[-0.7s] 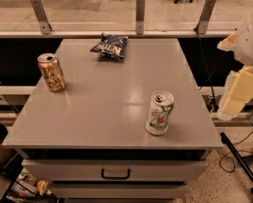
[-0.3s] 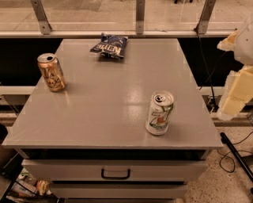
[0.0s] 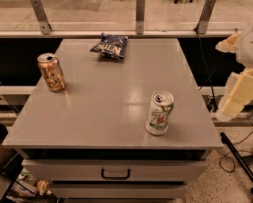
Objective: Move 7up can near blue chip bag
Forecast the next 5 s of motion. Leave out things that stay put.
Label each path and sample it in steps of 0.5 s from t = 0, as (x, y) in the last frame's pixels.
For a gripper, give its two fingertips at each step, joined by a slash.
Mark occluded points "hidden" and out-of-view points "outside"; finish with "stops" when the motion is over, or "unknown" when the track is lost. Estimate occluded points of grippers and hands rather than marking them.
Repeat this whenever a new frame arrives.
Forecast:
white gripper with yellow fingers: (217, 48)/(221, 118) (211, 56)/(216, 123) (198, 62)/(205, 126) (186, 67)/(194, 129) (179, 71)/(187, 132) (174, 74)/(181, 134) (171, 78)/(178, 136) (168, 84)/(172, 135) (163, 95)/(161, 123) (162, 96)/(160, 121) (161, 96)/(159, 121)

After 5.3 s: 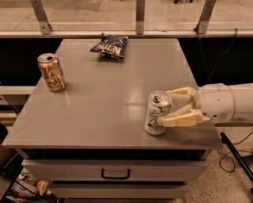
white and green 7up can: (158, 113) (154, 95) (153, 69) (152, 45) (151, 26) (146, 27) (144, 33) (142, 39) (141, 43) (140, 44) (139, 44)
white gripper with yellow fingers: (161, 96)/(158, 121) (157, 79)/(154, 101) (155, 55)/(151, 73) (153, 33)/(149, 47) (151, 17)/(147, 27) (145, 18)/(141, 29) (143, 25)/(139, 34) (141, 31)/(137, 39) (141, 34)/(137, 44) (140, 35)/(136, 44) (138, 35)/(135, 44)

